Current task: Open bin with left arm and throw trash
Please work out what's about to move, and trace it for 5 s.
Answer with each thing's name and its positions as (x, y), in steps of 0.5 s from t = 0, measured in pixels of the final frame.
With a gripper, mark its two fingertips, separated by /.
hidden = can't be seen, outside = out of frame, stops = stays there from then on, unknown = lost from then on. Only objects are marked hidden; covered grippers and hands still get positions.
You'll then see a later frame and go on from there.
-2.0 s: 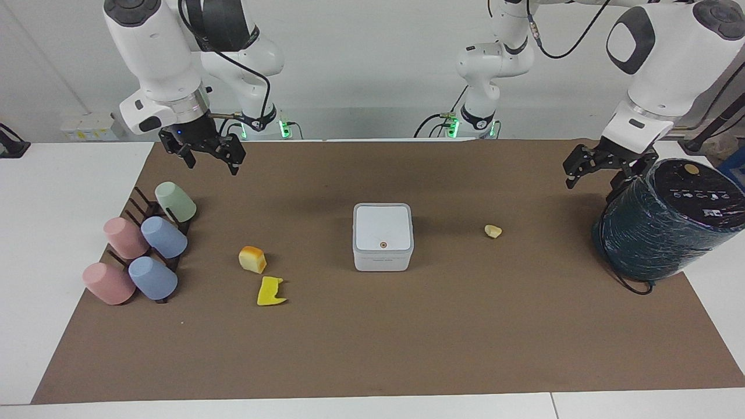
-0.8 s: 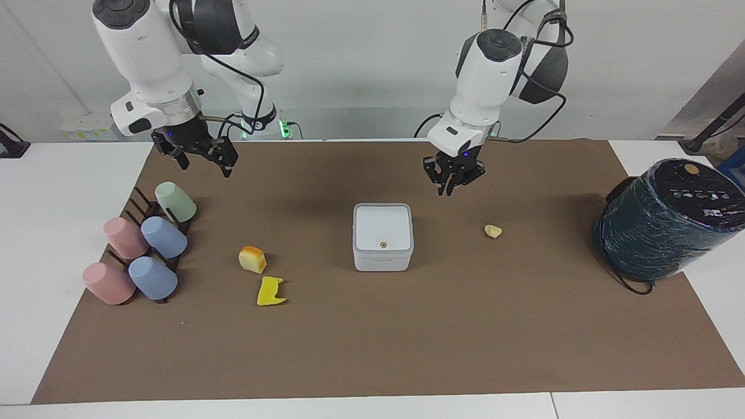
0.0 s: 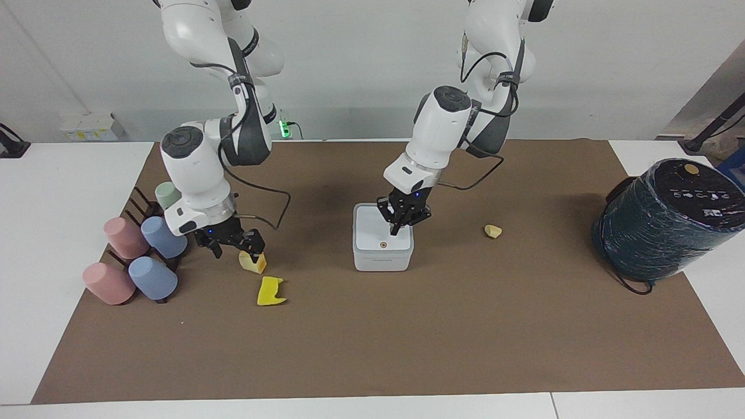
white bin lid: (383, 227) (383, 225) (383, 207) (383, 200) stops
orange-yellow bread chunk: (253, 260) (253, 260) (255, 261) (294, 240) (351, 233) (370, 237) stops
yellow sponge scrap: (270, 292) (270, 292) (270, 292) (270, 292) (270, 292) (270, 292) (270, 292) (266, 291) (266, 290) (262, 283) (270, 267)
small beige crumb: (492, 230) (492, 230) (492, 230) (492, 230) (492, 230) (492, 230) (491, 230) (494, 230) (483, 227) (412, 216) (388, 225)
robot's left gripper: (393, 233)/(394, 233) (385, 243)/(386, 243) (425, 227)/(425, 227) (470, 238)/(479, 237) (489, 237)/(517, 235) (488, 239)/(508, 237) (494, 238)/(497, 238) (498, 241)/(499, 241) (491, 235)/(492, 235) (415, 223)/(416, 223) (389, 229)/(394, 229)
robot's right gripper: (220, 256)/(254, 260) (240, 259)/(269, 262) (253, 260)/(258, 260) (301, 237)/(306, 237) (370, 223)/(374, 223) (364, 225)/(392, 224) (300, 259)/(336, 260) (263, 292)/(296, 294) (268, 295)/(282, 296) (268, 286)/(269, 286) (275, 270)/(276, 270)

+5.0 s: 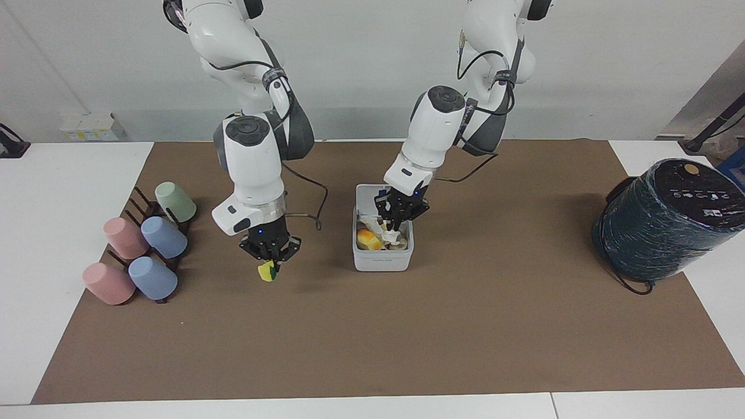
yellow sponge scrap: (269, 268) (305, 251) (344, 235) (377, 218) (392, 225) stops
robot's left gripper: (389, 229)/(393, 229) (380, 221)/(411, 222) (446, 216)/(477, 213) (539, 210)/(573, 209) (561, 188)/(601, 186) stops
robot's right gripper: (274, 270)/(275, 270) (314, 253)/(315, 253) (349, 236)/(350, 236) (384, 217)/(387, 217) (372, 216)/(399, 215) (333, 224)/(370, 226) (280, 208)/(319, 212) (255, 202)/(294, 209) (221, 186)/(260, 194) (185, 173)/(225, 180) (178, 173)/(218, 178)

